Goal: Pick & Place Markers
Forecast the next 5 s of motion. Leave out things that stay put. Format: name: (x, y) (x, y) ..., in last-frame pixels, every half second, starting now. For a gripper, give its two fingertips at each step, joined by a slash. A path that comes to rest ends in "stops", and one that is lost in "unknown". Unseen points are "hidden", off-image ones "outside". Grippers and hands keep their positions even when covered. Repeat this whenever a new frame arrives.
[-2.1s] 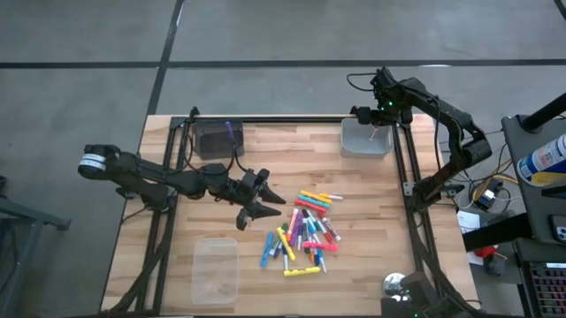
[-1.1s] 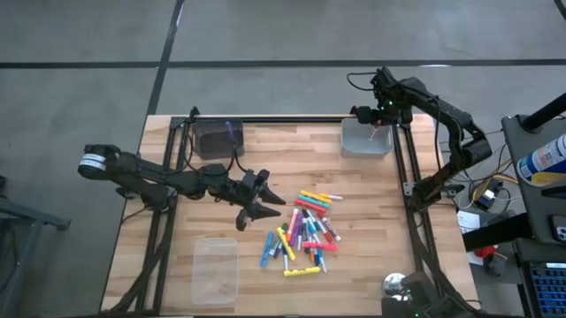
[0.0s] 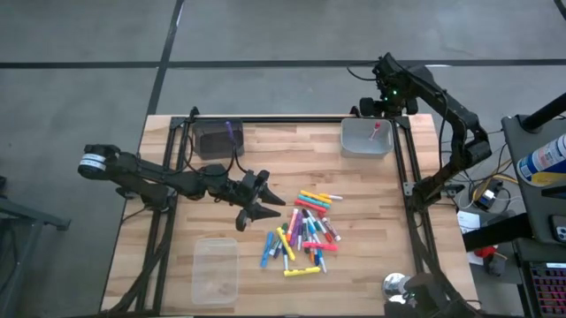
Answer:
robot's right gripper: (374, 119)/(382, 119) (365, 126)/(371, 125) (349, 142)/(355, 139) (338, 166)/(344, 162) (336, 189)/(341, 184) (334, 212)/(341, 205) (336, 219)/(344, 212) (329, 225)/(336, 219) (329, 227)/(335, 220) (325, 231)/(331, 223) (329, 229)/(336, 221)

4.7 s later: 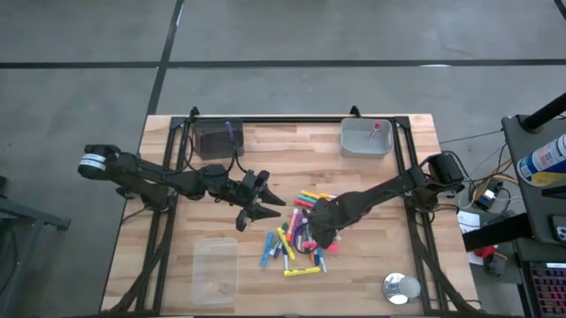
white marker with dark red cap: (332, 229) (334, 227) (335, 226) (328, 221) (308, 200) (308, 179) (299, 179) (289, 178) (280, 178) stops
robot's left gripper: (285, 205)/(281, 215) (285, 205)/(281, 215) (285, 205)/(281, 215) (285, 205)/(281, 215) (285, 204)/(281, 214) (285, 204)/(282, 214) (287, 189)/(286, 199) (286, 181)/(285, 192) stops
robot's right gripper: (327, 229)/(333, 222) (331, 229)/(337, 221) (330, 228)/(334, 223) (322, 223)/(324, 220) (309, 204)/(311, 201) (306, 184)/(308, 181) (289, 184)/(291, 180) (284, 183)/(286, 179) (277, 181)/(278, 177) stops

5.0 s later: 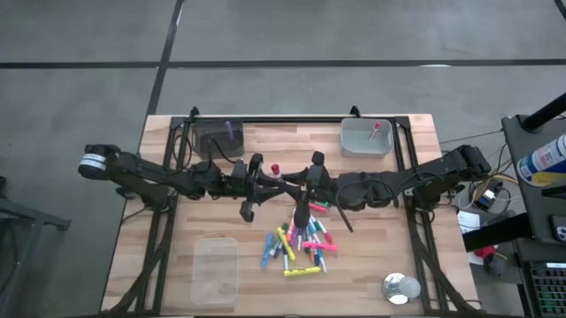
white marker with dark red cap: (279, 178) (282, 180) (283, 184) (284, 188) (286, 192) (285, 197) (284, 201) (284, 201) (284, 201) (286, 199) (288, 196)
robot's left gripper: (285, 185)/(285, 190) (286, 188)/(286, 192) (287, 192)/(287, 196) (287, 194)/(286, 198) (284, 198)/(284, 202) (282, 207)/(281, 210) (281, 208)/(281, 211) (281, 208)/(281, 211) (281, 208)/(281, 211) (281, 208)/(281, 211) (282, 197)/(282, 206)
robot's right gripper: (276, 181)/(277, 177) (282, 185)/(285, 178) (306, 178)/(309, 172) (298, 182)/(301, 177) (301, 182)/(305, 177) (293, 193)/(299, 185) (290, 196)/(295, 188) (290, 196)/(295, 189) (288, 197)/(291, 192) (290, 197)/(291, 195) (294, 192)/(296, 190)

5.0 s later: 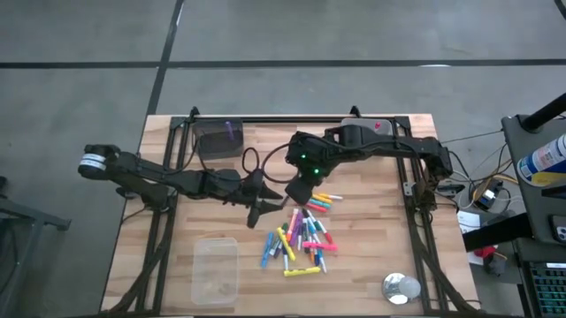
white marker with dark red cap: (288, 196) (305, 173) hidden (349, 122) (350, 122) (352, 126) (351, 129) stops
robot's right gripper: (294, 192)/(296, 190) (312, 165)/(314, 163) (332, 134)/(335, 132) (350, 117)/(353, 116) (352, 116)/(355, 115) (353, 120)/(356, 120) (352, 123)/(355, 122) (351, 127)/(353, 127) stops

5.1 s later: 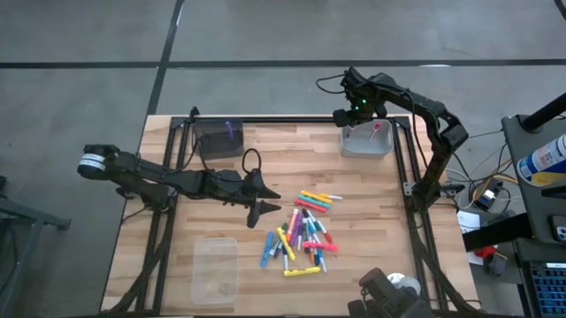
robot's right gripper: (349, 127)/(355, 126) (345, 115)/(353, 114) (343, 100)/(352, 98) (326, 111)/(334, 107) (310, 143)/(316, 136) (308, 188)/(311, 178) (318, 230)/(319, 219) (323, 241)/(325, 231) (322, 250)/(323, 240) (325, 253)/(326, 243) (326, 251)/(327, 244)

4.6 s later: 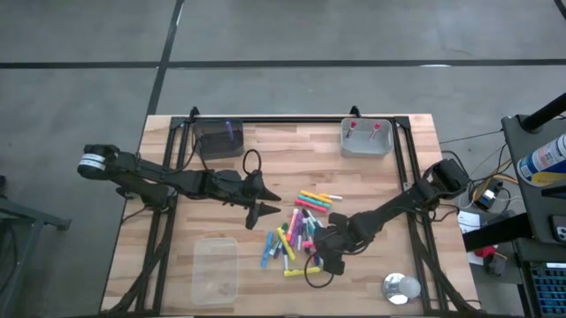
pink highlighter: (320, 246) (320, 245) (319, 245) (315, 241) (306, 233) (299, 221) (295, 216) (292, 215) (291, 215) (291, 214) (294, 211)
robot's right gripper: (324, 253)/(326, 244) (325, 251)/(326, 245) (324, 251)/(325, 247) (323, 248)/(323, 244) (314, 237)/(315, 233) (308, 224)/(308, 220) (302, 223)/(303, 219) (300, 222)/(301, 218) (299, 222)/(300, 218) stops

